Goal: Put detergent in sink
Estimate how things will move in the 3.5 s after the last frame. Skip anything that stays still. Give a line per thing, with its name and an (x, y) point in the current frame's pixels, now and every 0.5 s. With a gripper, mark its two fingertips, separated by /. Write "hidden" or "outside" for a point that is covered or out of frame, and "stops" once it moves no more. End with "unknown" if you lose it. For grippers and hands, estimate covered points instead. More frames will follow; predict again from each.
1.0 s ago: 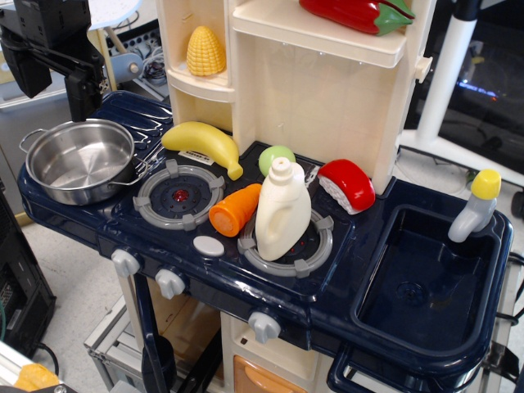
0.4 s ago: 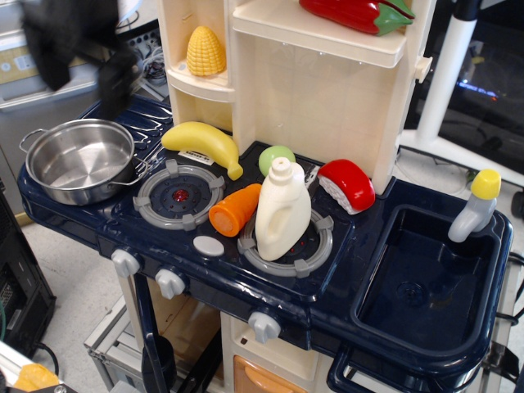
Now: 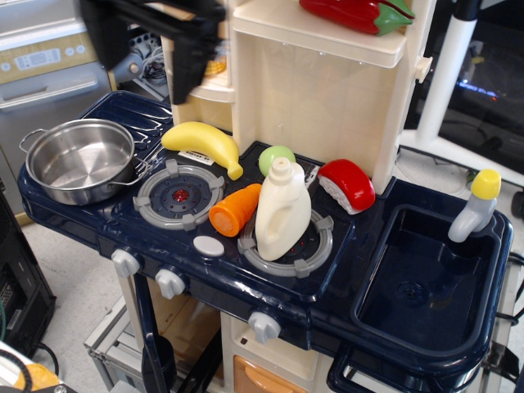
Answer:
cream detergent bottle: (282, 210) (282, 210) (282, 210) (291, 209) (336, 204) (380, 210) (409, 253) (415, 277)
black robot gripper: (109, 69)/(178, 103) (203, 112)/(275, 143) (242, 150)/(309, 176) (263, 178)/(325, 202) (315, 178)/(372, 196) (365, 189)/(418, 202) (391, 234)/(445, 242) (397, 260)/(449, 264)

